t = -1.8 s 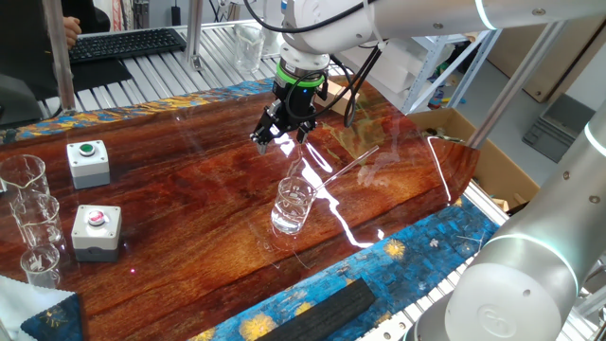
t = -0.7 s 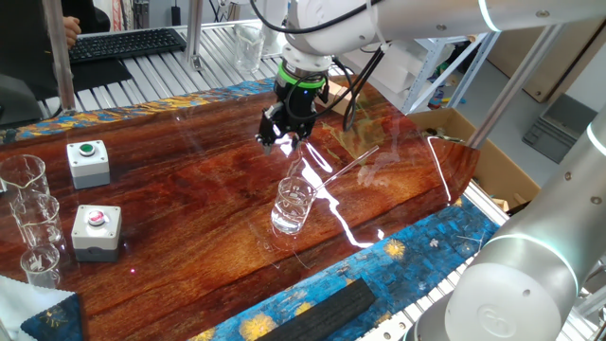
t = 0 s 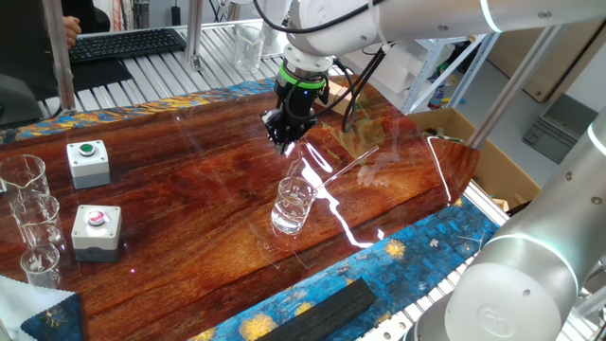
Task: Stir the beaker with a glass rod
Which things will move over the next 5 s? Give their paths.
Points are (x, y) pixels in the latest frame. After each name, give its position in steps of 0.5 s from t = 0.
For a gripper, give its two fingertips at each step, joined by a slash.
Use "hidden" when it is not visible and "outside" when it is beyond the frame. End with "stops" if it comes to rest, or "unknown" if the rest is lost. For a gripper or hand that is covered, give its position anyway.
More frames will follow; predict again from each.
gripper: (276, 153)/(280, 153) (282, 151)/(282, 151) (295, 148)/(295, 148) (302, 148)/(302, 148) stops

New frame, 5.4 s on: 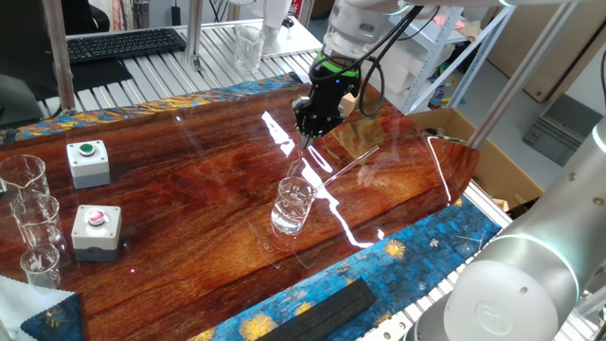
gripper: (302, 147)/(302, 147) (310, 143)/(310, 143) (325, 141)/(325, 141) (335, 140)/(336, 140) (339, 139)/(345, 140) stops

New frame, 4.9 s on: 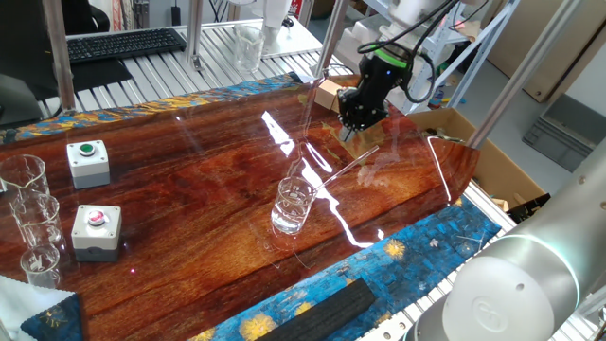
gripper: (342, 140)/(342, 140) (339, 138)/(344, 140) (338, 135)/(354, 140) (342, 134)/(372, 143) (351, 140)/(380, 150) (357, 149)/(386, 161) (361, 154)/(388, 168) (358, 157)/(385, 172) (354, 158)/(379, 172) (352, 159)/(372, 171) (348, 156)/(368, 167)

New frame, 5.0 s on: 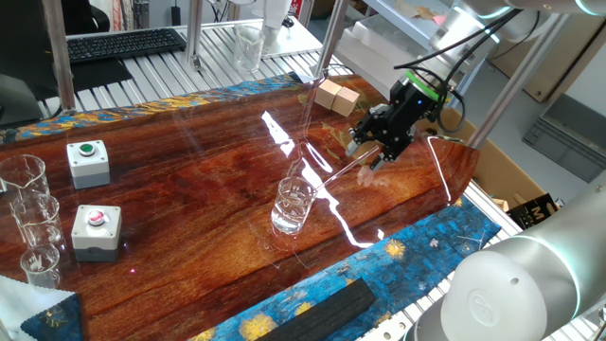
glass beaker with water: (293, 206) (293, 206) (293, 206) (293, 206) (293, 206) (293, 206) (294, 205) (299, 205) (307, 208) stops
gripper: (348, 156)/(368, 167) (347, 154)/(367, 166) (350, 159)/(362, 165) (353, 160)/(356, 162) (351, 156)/(355, 158) (350, 153)/(353, 155) stops

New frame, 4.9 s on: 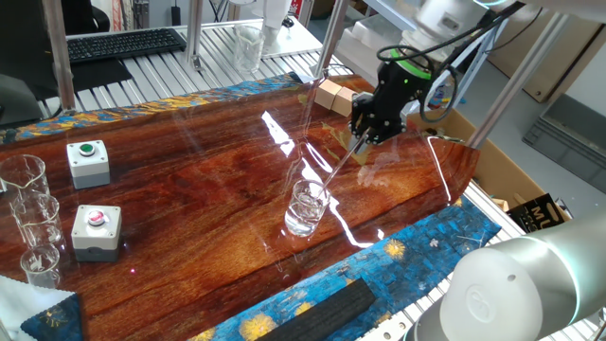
glass stirring rod: (333, 174) (332, 171) (340, 166) (351, 159) (360, 161) (359, 165) (353, 166) (349, 167) (342, 168) (334, 168) (332, 168)
gripper: (350, 150)/(353, 151) (349, 144)/(352, 145) (360, 138)/(363, 139) (374, 134)/(376, 135) (382, 137)/(384, 138) (376, 142)/(379, 143) (368, 143)/(371, 145) (365, 143)/(368, 144) (356, 143)/(358, 145) (351, 145)/(353, 147) (349, 146)/(352, 147)

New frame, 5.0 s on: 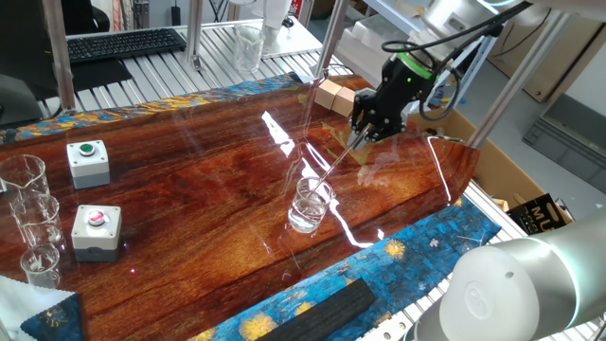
glass stirring rod: (332, 168) (332, 168) (332, 168) (330, 168) (327, 169) (323, 169) (322, 171) (322, 174) (323, 174) (320, 172) (314, 169)
gripper: (349, 146)/(352, 148) (349, 146)/(352, 148) (349, 146)/(351, 147) (349, 146)/(352, 148) (349, 146)/(351, 147) (344, 146)/(347, 148) (334, 145)/(337, 146) (333, 145)/(336, 146) (334, 147)/(337, 147) (331, 148)/(334, 149) (315, 139)/(318, 140)

